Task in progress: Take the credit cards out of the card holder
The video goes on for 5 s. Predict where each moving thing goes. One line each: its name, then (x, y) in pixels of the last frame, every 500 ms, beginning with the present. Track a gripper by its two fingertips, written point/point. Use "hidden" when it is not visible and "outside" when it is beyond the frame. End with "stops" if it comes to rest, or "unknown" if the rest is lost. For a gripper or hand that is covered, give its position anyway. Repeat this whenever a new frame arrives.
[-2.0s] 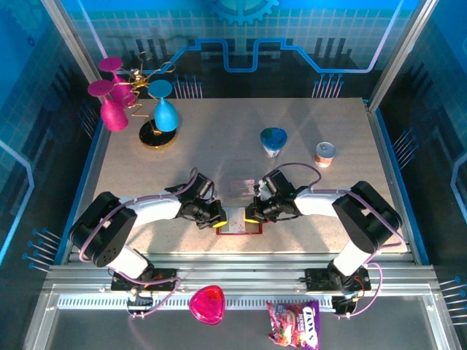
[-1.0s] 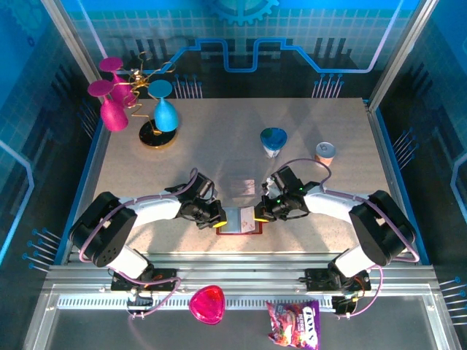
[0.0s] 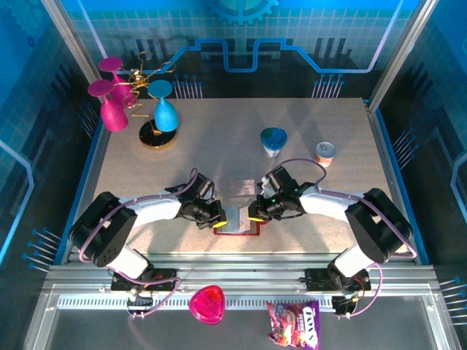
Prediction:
pale pink credit card: (245, 219) (245, 218) (245, 215) (245, 212) (249, 206) (253, 196) (248, 183) (244, 181) (243, 184) stops
robot's left gripper: (225, 222)/(225, 222) (224, 223)/(225, 222) (221, 221)/(222, 220) (219, 216)/(221, 215) (211, 207)/(213, 205) (207, 200)/(210, 198) (205, 197)/(207, 195) stops
robot's right gripper: (248, 217)/(250, 217) (249, 217)/(249, 217) (252, 217)/(252, 217) (252, 215)/(252, 215) (252, 197)/(252, 197) (259, 196)/(259, 196) (249, 177)/(249, 177) (246, 175)/(246, 175) (245, 182)/(245, 182) stops

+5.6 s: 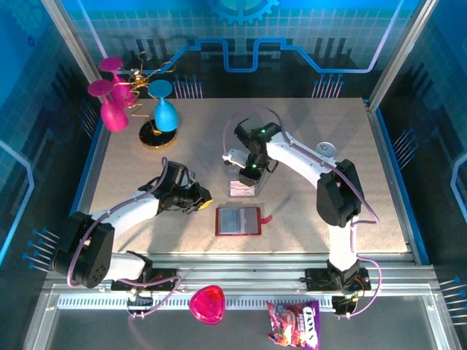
robot's left gripper: (210, 202)/(211, 200) (217, 209)/(219, 208) (216, 221)/(217, 220) (216, 223)/(217, 222) (216, 223)/(217, 222) (216, 223)/(217, 222) (216, 223)/(217, 222) (215, 220)/(217, 219) (218, 218)/(224, 214) (221, 220)/(227, 215) (223, 219)/(228, 216)
robot's right gripper: (246, 184)/(247, 180) (242, 197)/(244, 196) (234, 212)/(237, 212) (227, 215)/(233, 216) (227, 220)/(234, 220) (229, 221)/(236, 222) (230, 222)/(237, 222) stops

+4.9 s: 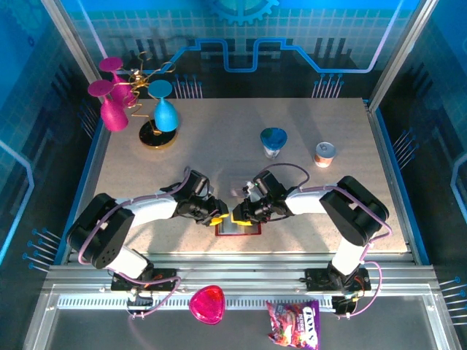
robot's left gripper: (222, 220)/(228, 215) (224, 219)/(229, 216) (228, 212)/(232, 209) (234, 212)/(238, 209) (237, 215)/(239, 214) (241, 217)/(241, 217) (243, 215)/(248, 212) (246, 211)/(251, 208) (240, 217)/(245, 214) (230, 221)/(233, 219) (224, 222)/(227, 221)
robot's right gripper: (233, 220)/(238, 222) (233, 220)/(238, 222) (238, 214)/(243, 216) (251, 205)/(256, 207) (254, 208)/(259, 210) (255, 209)/(260, 211) (255, 208)/(261, 210) (258, 208)/(263, 210) (254, 212)/(260, 214) (240, 215)/(245, 217) (234, 219)/(237, 220)

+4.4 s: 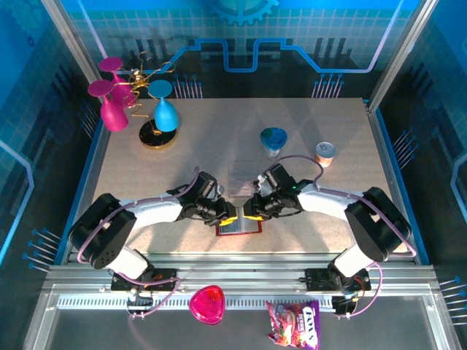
robot's left gripper: (233, 220)/(236, 217) (225, 223)/(227, 221) (224, 222)/(226, 220) (224, 222)/(226, 220) (224, 222)/(226, 221) (224, 222)/(226, 220) stops
robot's right gripper: (244, 215)/(249, 216) (235, 219)/(239, 220) (232, 219)/(236, 220) (231, 218)/(235, 219) (232, 219)/(236, 220) (233, 219)/(238, 220) (232, 216)/(237, 216) (235, 219)/(240, 220) stops

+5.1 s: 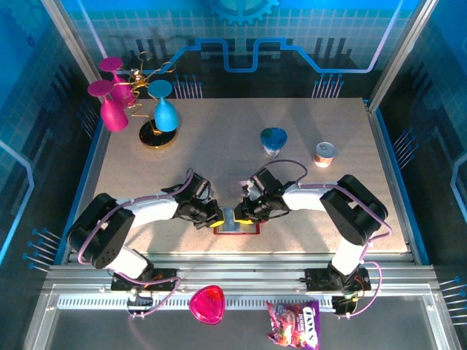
blue credit card: (231, 220) (231, 220) (231, 220) (231, 220) (231, 220) (231, 220) (239, 220) (242, 219) (243, 213) (244, 204) (246, 195)
robot's left gripper: (222, 222)/(223, 221) (222, 222)/(222, 222) (222, 222)/(222, 221) (222, 222)/(222, 221) (222, 222)/(223, 221) (221, 222)/(222, 221) (221, 222)/(222, 221) (221, 222)/(222, 221) (221, 222)/(222, 221) (220, 222)/(222, 221) (218, 214)/(221, 212)
robot's right gripper: (235, 220)/(239, 221) (237, 220)/(239, 221) (245, 219)/(246, 220) (240, 217)/(243, 218) (237, 219)/(239, 220) (237, 219)/(238, 219) (247, 219)/(247, 219) (251, 217)/(251, 217) (243, 219)/(245, 219) (247, 219)/(247, 219) (250, 201)/(250, 201)

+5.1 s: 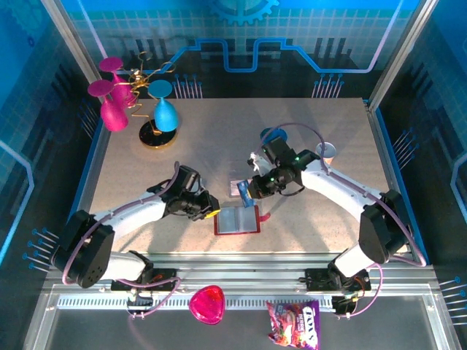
blue credit card: (246, 193) (244, 186) (239, 167) (243, 171) (246, 176) stops
robot's left gripper: (217, 212)/(219, 210) (211, 216)/(214, 213) (210, 216)/(213, 214) (208, 216)/(212, 214) (208, 216)/(212, 214) (208, 216)/(212, 214) (208, 216)/(212, 214) (208, 216)/(212, 214) (208, 216)/(212, 213) (211, 219)/(215, 216) (215, 216)/(219, 213)
robot's right gripper: (250, 195)/(250, 195) (249, 185)/(249, 185) (244, 166)/(244, 166) (247, 170)/(247, 170) (250, 176)/(250, 176) (249, 174)/(250, 170) (248, 167)/(248, 166) (248, 173)/(248, 171) (249, 167)/(250, 163) (245, 175)/(249, 170) (241, 191)/(245, 189)

